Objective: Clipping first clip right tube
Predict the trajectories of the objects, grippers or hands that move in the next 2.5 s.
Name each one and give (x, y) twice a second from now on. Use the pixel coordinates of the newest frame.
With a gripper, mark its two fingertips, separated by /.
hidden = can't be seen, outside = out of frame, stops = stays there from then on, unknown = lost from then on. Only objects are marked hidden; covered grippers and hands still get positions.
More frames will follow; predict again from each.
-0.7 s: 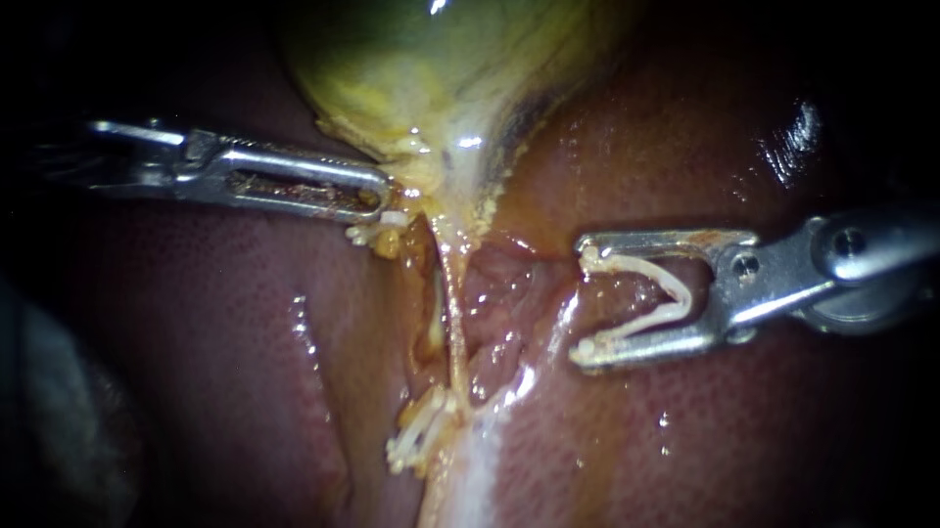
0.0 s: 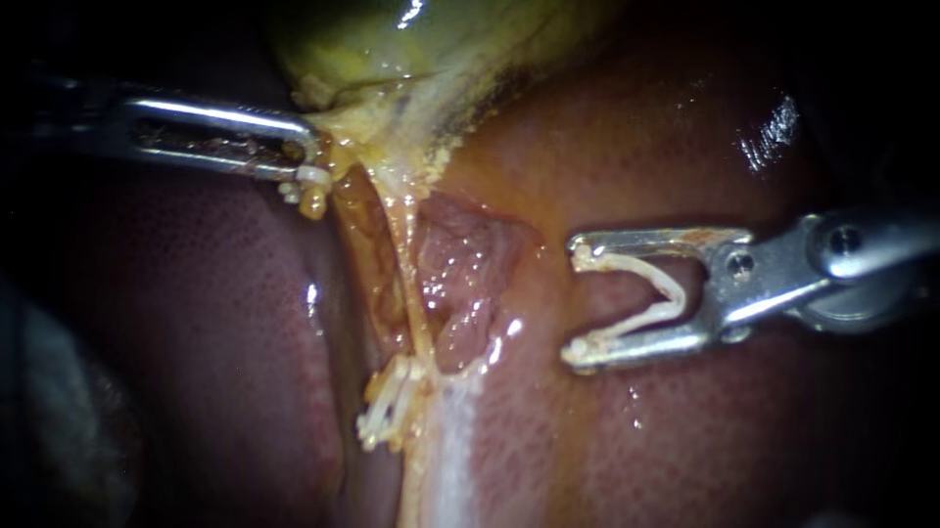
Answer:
white surgical clip: (629, 304) (505, 342) (424, 388) (415, 408) (413, 402) (411, 399)
right gripper: (570, 243)/(564, 359) (456, 290)/(439, 395) (375, 341)/(355, 441) (351, 371)/(342, 454) (345, 385)/(340, 431) (341, 393)/(339, 417)

